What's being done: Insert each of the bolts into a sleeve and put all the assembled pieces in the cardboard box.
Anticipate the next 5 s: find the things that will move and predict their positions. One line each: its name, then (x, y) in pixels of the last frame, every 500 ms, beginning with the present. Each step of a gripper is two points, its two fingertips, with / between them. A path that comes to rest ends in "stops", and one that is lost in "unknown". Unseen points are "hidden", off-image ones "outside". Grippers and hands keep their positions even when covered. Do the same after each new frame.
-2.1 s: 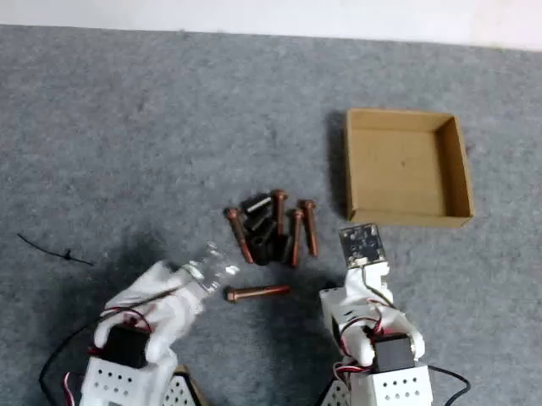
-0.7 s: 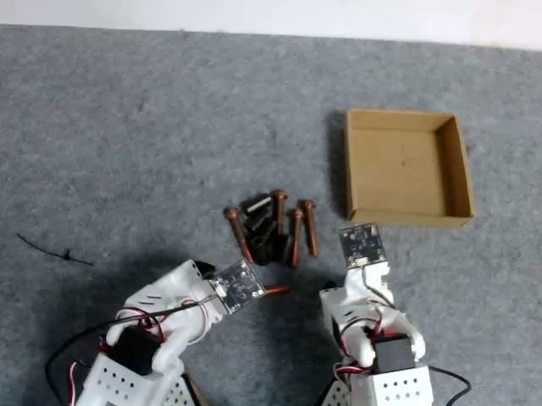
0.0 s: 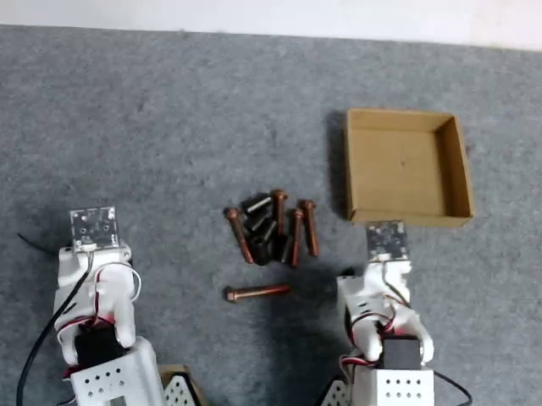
black sleeve: (284, 249) (284, 249) (284, 249) (284, 249) (284, 249) (284, 250) (284, 252) (285, 253) (287, 255) (293, 258) hidden
copper bolt: (296, 237) (296, 237) hidden (296, 237) (296, 237) (296, 237) (299, 237) (303, 238) (304, 238) (309, 239) hidden
copper bolt: (310, 227) (310, 227) hidden hidden hidden hidden hidden (313, 227) hidden hidden (326, 227)
right gripper: (347, 271)/(351, 271) (384, 275)/(389, 276) (306, 250)/(320, 246) (272, 241)/(292, 237) (270, 244)/(293, 239) (271, 246)/(294, 242) (275, 247)/(297, 244) (280, 244)/(302, 243) (280, 243)/(301, 241) (283, 242)/(305, 240) (274, 258)/(299, 255)

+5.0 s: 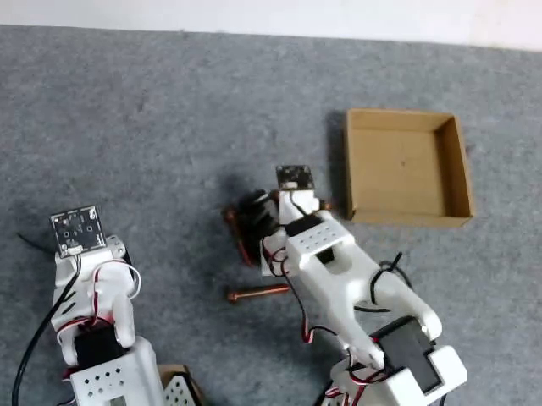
right gripper: (274, 258)/(299, 255) (277, 254)/(301, 256) (279, 250)/(303, 256) (283, 252)/(307, 257) (287, 254)/(310, 258) (288, 255)/(311, 258) (284, 258)/(307, 259) (283, 256)/(306, 257) (282, 253)/(305, 254) (279, 254)/(303, 254) (277, 255)/(301, 255)

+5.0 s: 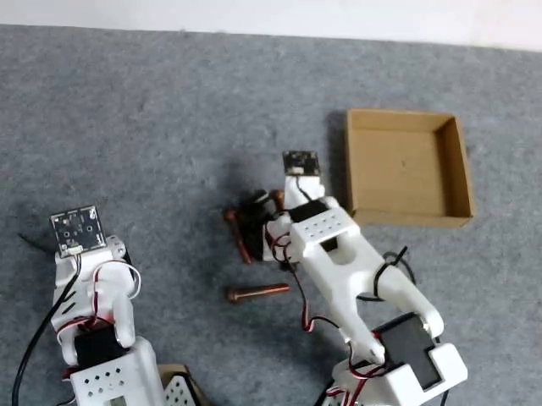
black sleeve: (290, 259) (288, 259) (287, 259) (296, 232) (304, 206) (310, 185) (325, 173) (339, 174) (337, 186) (334, 200) (335, 215)
left gripper: (101, 253)/(105, 252) (101, 253)/(105, 252) (101, 253)/(105, 252) (101, 253)/(105, 252) (101, 253)/(105, 252) (101, 253)/(105, 252) (100, 253)/(105, 252) (103, 252)/(108, 252) (122, 252)/(126, 252) (155, 252)/(159, 254) (175, 253)/(179, 255)
right gripper: (277, 255)/(301, 255) (277, 260)/(298, 260) (279, 261)/(295, 261) (288, 233)/(304, 232) (296, 207)/(312, 204) (301, 187)/(318, 182) (316, 172)/(333, 170) (330, 172)/(347, 171) (329, 184)/(345, 183) (326, 198)/(342, 197) (328, 213)/(343, 212)

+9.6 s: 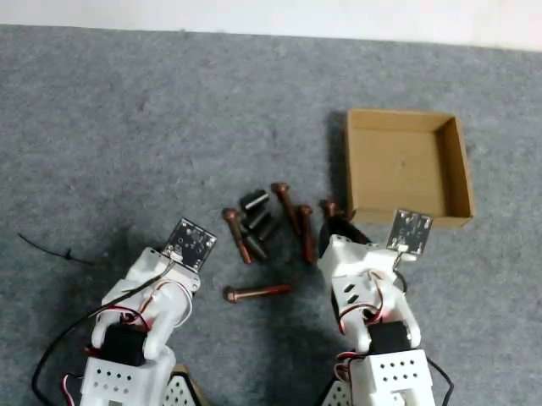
left gripper: (175, 255)/(179, 257) (175, 255)/(179, 257) (166, 241)/(170, 242) (157, 221)/(162, 221) (157, 207)/(161, 208) (156, 198)/(160, 199) (152, 194)/(155, 195) (146, 191)/(150, 193) (144, 190)/(148, 192) (124, 184)/(131, 185) (149, 196)/(164, 199)

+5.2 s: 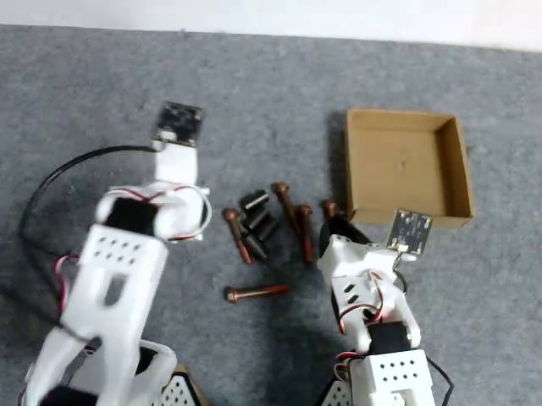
black sleeve: (256, 248) (256, 248) (256, 248) (256, 248) (257, 245) (249, 254) (242, 260) (238, 264) (234, 267) stops
copper bolt: (238, 235) (238, 235) hidden (238, 235) (236, 236) (226, 243) (217, 250) (211, 255) (204, 260) (201, 264) (205, 274)
left gripper: (174, 207)/(193, 211) (215, 230)/(234, 236) (216, 236)/(237, 240) (215, 227)/(240, 232) (224, 233)/(249, 238) (219, 238)/(241, 242) (211, 244)/(230, 246) (198, 248)/(217, 249) (184, 252)/(204, 252) (182, 256)/(205, 254) (192, 260)/(208, 257)

